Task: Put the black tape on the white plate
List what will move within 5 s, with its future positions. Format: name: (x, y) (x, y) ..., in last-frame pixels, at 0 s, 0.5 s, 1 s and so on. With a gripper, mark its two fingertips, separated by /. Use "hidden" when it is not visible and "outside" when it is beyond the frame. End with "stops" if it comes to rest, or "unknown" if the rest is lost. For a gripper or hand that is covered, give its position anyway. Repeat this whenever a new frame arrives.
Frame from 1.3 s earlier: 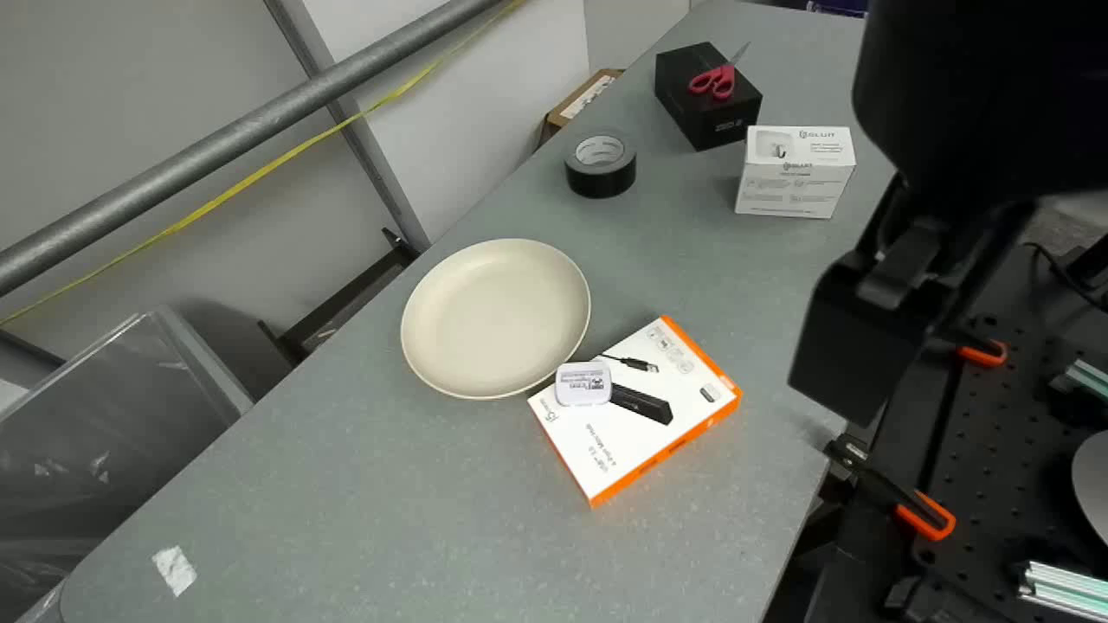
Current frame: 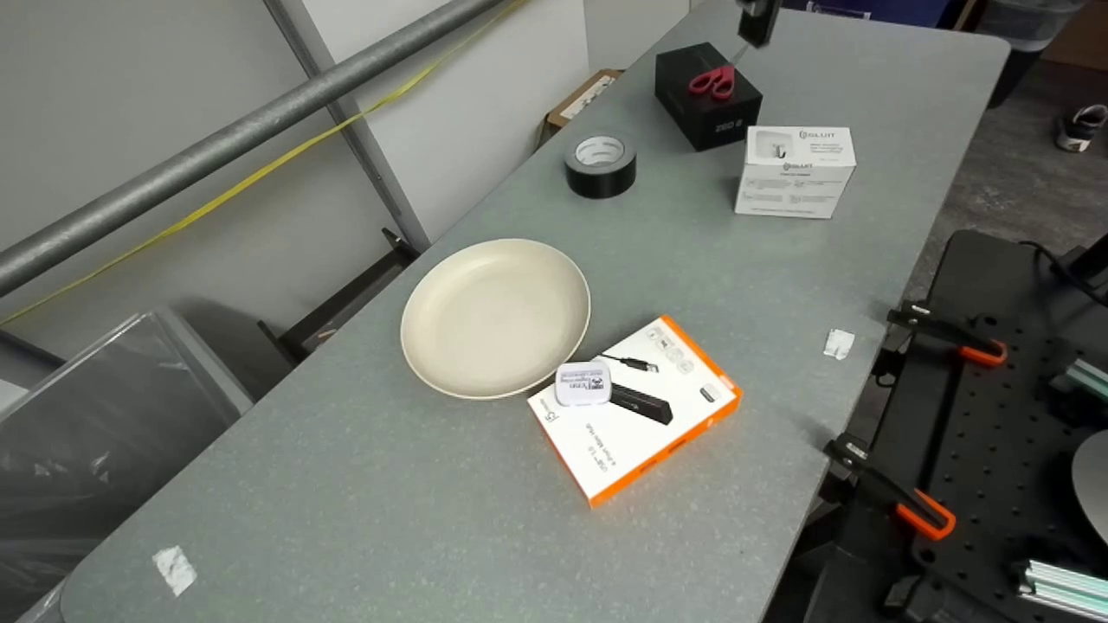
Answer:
black tape roll: (599, 166) (599, 166) (599, 166) (599, 166) (599, 166) (599, 166) (599, 166) (598, 166) (581, 160) (512, 142) (489, 219)
robot gripper: (746, 38)/(764, 45) (707, 18)/(735, 38) (670, 5)/(709, 32) (644, 45)/(705, 35) (610, 90)/(677, 63) (568, 137)/(628, 112) (542, 176)/(596, 154) (554, 183)/(582, 164) (549, 171)/(562, 160) (480, 154)/(493, 140) (458, 235)/(470, 222)

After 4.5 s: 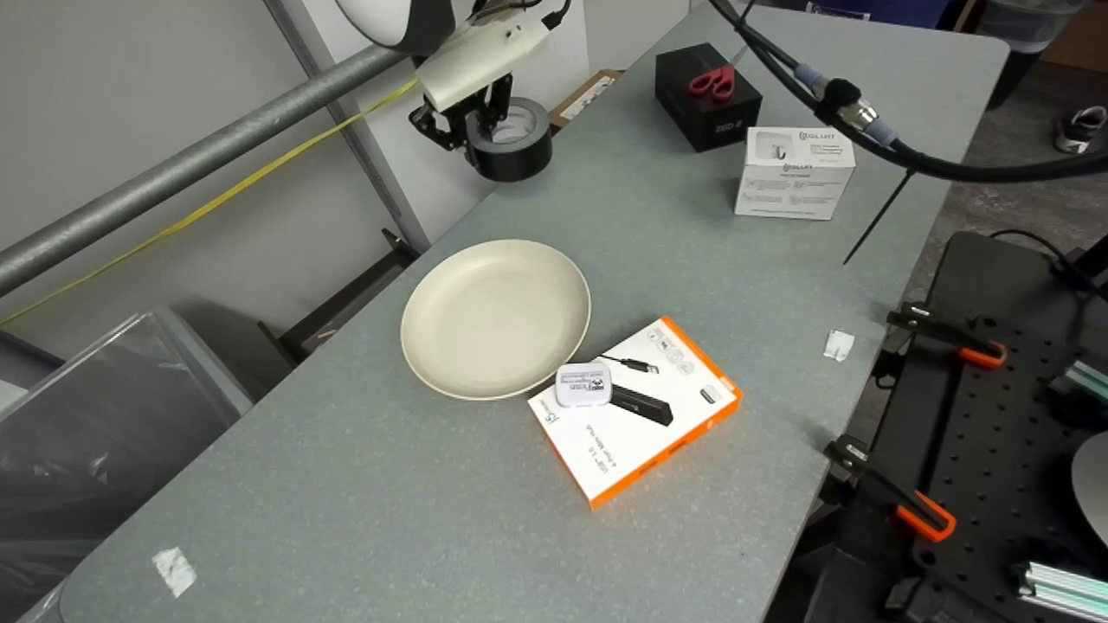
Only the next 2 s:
black tape roll: (507, 140) (488, 225) (497, 251) (509, 274) (518, 291)
robot gripper: (474, 152)/(488, 138) (456, 242)/(469, 228) (471, 274)/(481, 258) (488, 301)/(496, 284) (500, 322)/(507, 303)

